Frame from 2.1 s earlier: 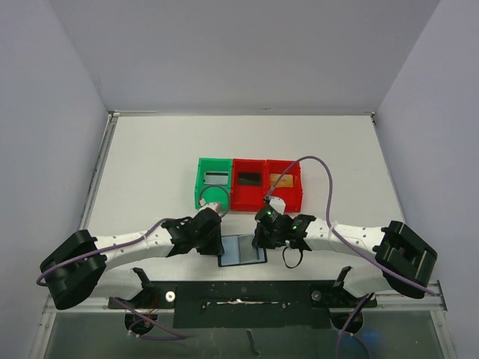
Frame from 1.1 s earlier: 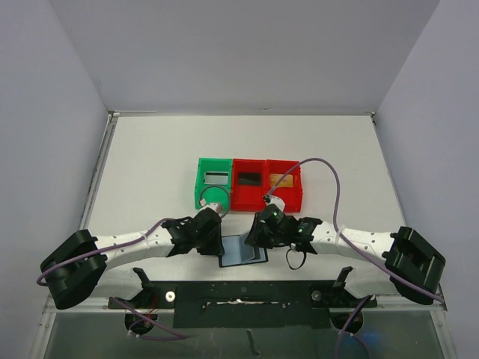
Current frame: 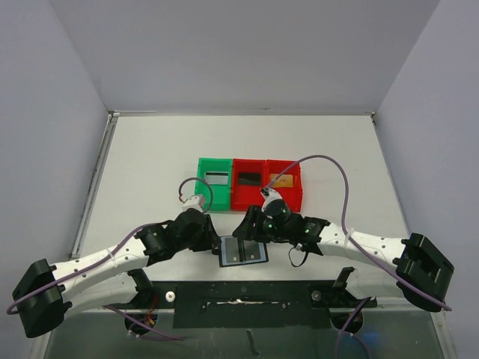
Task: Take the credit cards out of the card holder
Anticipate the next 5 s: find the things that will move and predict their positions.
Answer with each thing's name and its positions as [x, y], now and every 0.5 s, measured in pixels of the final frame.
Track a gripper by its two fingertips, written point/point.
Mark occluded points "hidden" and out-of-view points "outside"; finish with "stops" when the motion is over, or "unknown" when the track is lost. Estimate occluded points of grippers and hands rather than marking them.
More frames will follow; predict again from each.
robot's left gripper: [215, 242]/[221, 241] [226, 248]/[231, 247] [223, 253]/[227, 252] [225, 252]/[227, 251] [223, 250]/[227, 250] [225, 239]/[230, 238] [225, 251]/[226, 251] stops
robot's right gripper: [234, 234]/[243, 235] [240, 240]/[248, 241] [240, 244]/[245, 246] [241, 245]/[245, 246] [247, 244]/[249, 245] [242, 243]/[244, 244] [239, 244]/[242, 245] [238, 245]/[239, 245] [238, 245]/[240, 246] [238, 245]/[238, 245] [244, 243]/[244, 243]

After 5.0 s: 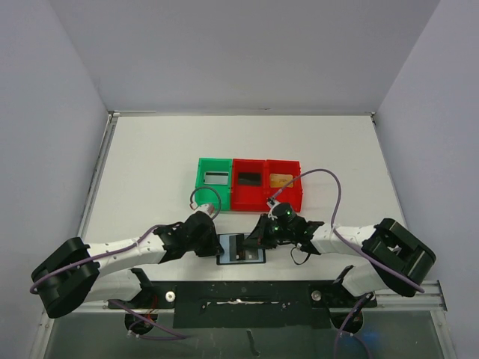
black credit card: [237, 248] [237, 248] [237, 248] [237, 248] [237, 248] [237, 248] [237, 248] [237, 248] [237, 247] [239, 245] [243, 232]
robot's left gripper: [223, 251]/[223, 251] [224, 240]/[229, 240] [227, 250]/[228, 250] [229, 249]/[229, 249] [229, 249]/[229, 249] [229, 249]/[229, 249] stops
robot's right gripper: [244, 243]/[244, 243] [245, 243]/[245, 243] [244, 244]/[245, 244] [243, 244]/[247, 246] [239, 245]/[241, 246] [238, 244]/[239, 245] [237, 245]/[239, 246] [235, 245]/[239, 247] [237, 246]/[239, 247] [241, 245]/[241, 245] [247, 231]/[247, 231]

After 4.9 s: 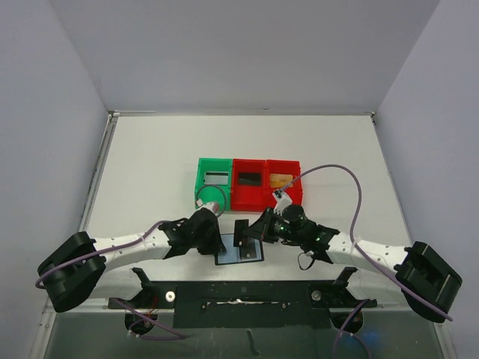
black credit card: [241, 233] [248, 231] [259, 219] [272, 212] [278, 197] [267, 184] hidden hidden hidden hidden hidden
robot's left gripper: [226, 251]/[226, 251] [221, 248]/[226, 247] [201, 227]/[216, 224] [165, 200]/[182, 195] [147, 197]/[165, 191] stops
robot's right gripper: [244, 233]/[244, 233] [251, 231]/[251, 231] [262, 220]/[262, 220] [275, 215]/[275, 215] [283, 200]/[283, 200] [261, 181]/[261, 181] [251, 177]/[251, 177] [245, 170]/[245, 170] [249, 172]/[249, 172] stops

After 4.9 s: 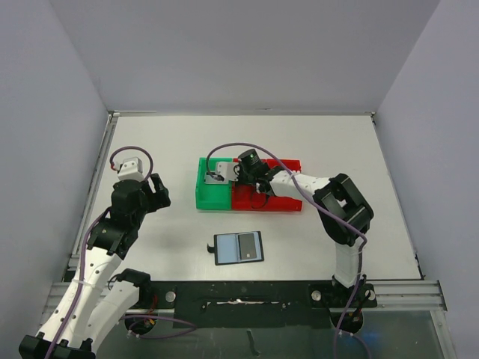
robot's right gripper: [249, 172]/[250, 170] [251, 178]/[252, 172] [250, 182]/[252, 170] [248, 177]/[251, 164] [248, 164]/[264, 148] [260, 172]/[280, 171] [280, 172]/[284, 173] [280, 187]/[280, 188] [278, 184]/[278, 184] [277, 182]/[278, 182] [274, 174]/[281, 174]

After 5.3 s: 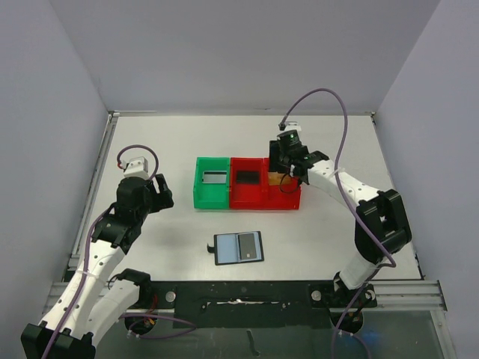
black credit card: [248, 246] [248, 246] [248, 246] [248, 246] [248, 246] [248, 246] [245, 246] [244, 246] [244, 246] [243, 246] [238, 248]
robot's left gripper: [151, 196]/[170, 192] [151, 196]/[170, 192] [151, 196]/[170, 192] [153, 196]/[172, 192] [201, 204]/[213, 203] [230, 239]/[237, 237] [235, 240]/[240, 238] [232, 247]/[236, 246] [236, 246]/[238, 246] [237, 246]/[237, 246] [231, 247]/[231, 247]
robot's right gripper: [272, 165]/[283, 165] [257, 176]/[271, 175] [265, 183]/[273, 183] [267, 181]/[278, 181] [251, 225]/[258, 225] [250, 240]/[252, 240] [251, 244]/[252, 244] stops

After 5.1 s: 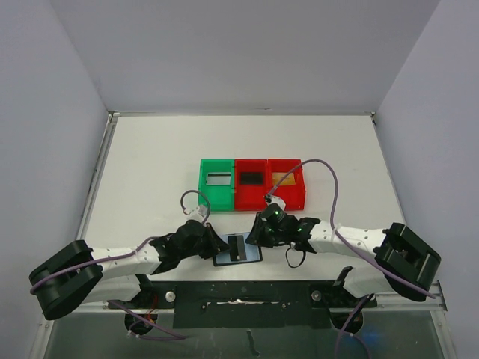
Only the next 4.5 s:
black credit card: [237, 248] [237, 248] [238, 248] [237, 248] [236, 248] [236, 248] [234, 245] [230, 238] [234, 231] [237, 227]
robot's left gripper: [231, 248]/[231, 248] [230, 249]/[231, 248] [234, 248]/[235, 247] [234, 247]/[234, 247] [233, 248]/[233, 248] [233, 248]/[234, 247] [229, 245]/[229, 245] [224, 239]/[224, 239] [233, 228]/[233, 228] [229, 228]/[232, 228]
robot's right gripper: [248, 241]/[250, 241] [243, 245]/[246, 246] [242, 245]/[245, 246] [243, 245]/[246, 246] [237, 242]/[242, 242] [236, 246]/[241, 246] [239, 242]/[247, 243] [245, 226]/[260, 228] [238, 225]/[242, 225] [236, 226]/[236, 226]

